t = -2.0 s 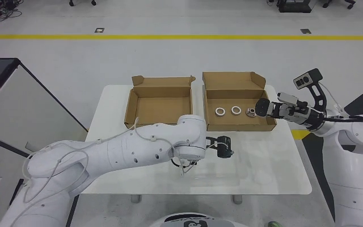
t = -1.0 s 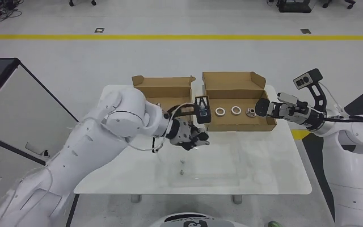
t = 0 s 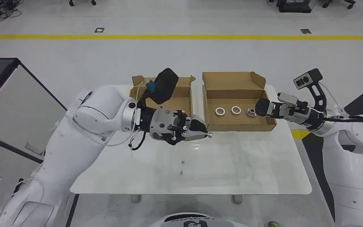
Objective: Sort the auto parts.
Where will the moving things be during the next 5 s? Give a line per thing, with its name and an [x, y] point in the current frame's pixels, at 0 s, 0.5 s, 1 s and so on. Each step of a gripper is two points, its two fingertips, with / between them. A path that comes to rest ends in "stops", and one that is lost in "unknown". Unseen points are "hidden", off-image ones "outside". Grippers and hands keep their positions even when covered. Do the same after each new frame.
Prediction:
small silver bolt: [209, 135] [192, 120] [99, 79] [139, 76] [137, 70] [128, 68] [133, 71] [140, 75] [176, 72] [188, 79] [184, 87]
robot's left gripper: [209, 133]/[208, 134] [190, 117]/[190, 117] [108, 77]/[106, 78] [129, 64]/[127, 64] [153, 78]/[152, 78] [147, 72]/[146, 72] [151, 78]/[150, 78] [144, 75]/[142, 75] [176, 72]/[176, 73] [186, 80]/[186, 80] [183, 92]/[183, 92]

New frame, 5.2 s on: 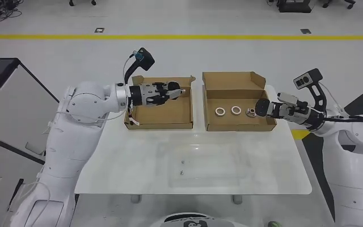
small silver bolt: [183, 91] [181, 89] hidden hidden hidden hidden hidden hidden hidden [181, 118] hidden
robot's left gripper: [183, 91]/[183, 92] [181, 89]/[181, 89] [177, 95]/[177, 95] [175, 99]/[176, 99] [176, 107]/[176, 107] [179, 109]/[179, 109] [178, 111]/[178, 111] [177, 114]/[178, 114] [175, 114]/[180, 115] [164, 104]/[190, 109] [171, 93]/[195, 99]

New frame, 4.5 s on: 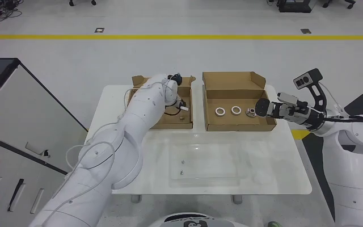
robot's left gripper: [164, 104]/[190, 109] [171, 93]/[195, 99] [181, 95]/[203, 107] [178, 115]/[200, 135] [179, 120]/[199, 142] [191, 133]/[203, 166] [189, 134]/[198, 167] [189, 134]/[192, 168] [190, 140]/[190, 174] [189, 142]/[188, 170] [187, 151]/[187, 167]

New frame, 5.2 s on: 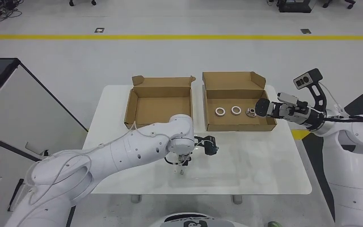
small silver bolt: hidden hidden hidden hidden hidden hidden hidden hidden hidden [188, 127] [159, 100]
robot's left gripper: [186, 152]/[186, 167] [184, 154]/[185, 167] [182, 153]/[183, 167] [182, 155]/[184, 167] [183, 159]/[183, 159] [192, 154]/[192, 155] [192, 152]/[192, 153] [193, 140]/[193, 141] [195, 130]/[194, 131] [188, 125]/[188, 126] [161, 99]/[160, 99]

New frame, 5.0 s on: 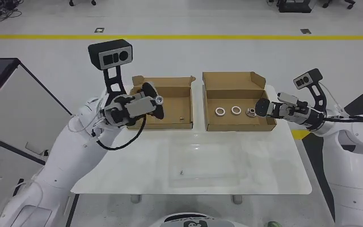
small silver bolt: [159, 100] [109, 62] [159, 88] [136, 85] [132, 86] [137, 87] [158, 88] [182, 93] [178, 96] [175, 99] [172, 100]
robot's left gripper: [161, 99]/[160, 99] [115, 62]/[114, 63] [161, 87]/[160, 87] [129, 82]/[128, 82] [160, 94]/[159, 95] [134, 86]/[133, 86] [174, 85]/[173, 85] [184, 95]/[184, 95] [180, 96]/[180, 96] [174, 99]/[175, 99] [168, 102]/[168, 102]

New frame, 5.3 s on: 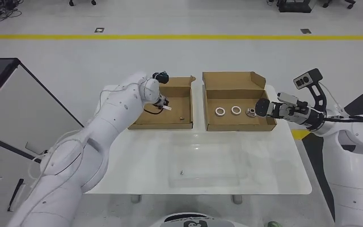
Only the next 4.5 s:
robot's left gripper: [164, 105]/[165, 105] [164, 110]/[165, 110] [160, 111]/[169, 113] [151, 101]/[177, 106] [159, 92]/[182, 102] [168, 92]/[190, 104] [170, 103]/[190, 123] [170, 106]/[189, 128] [189, 119]/[196, 152] [192, 126]/[187, 162]

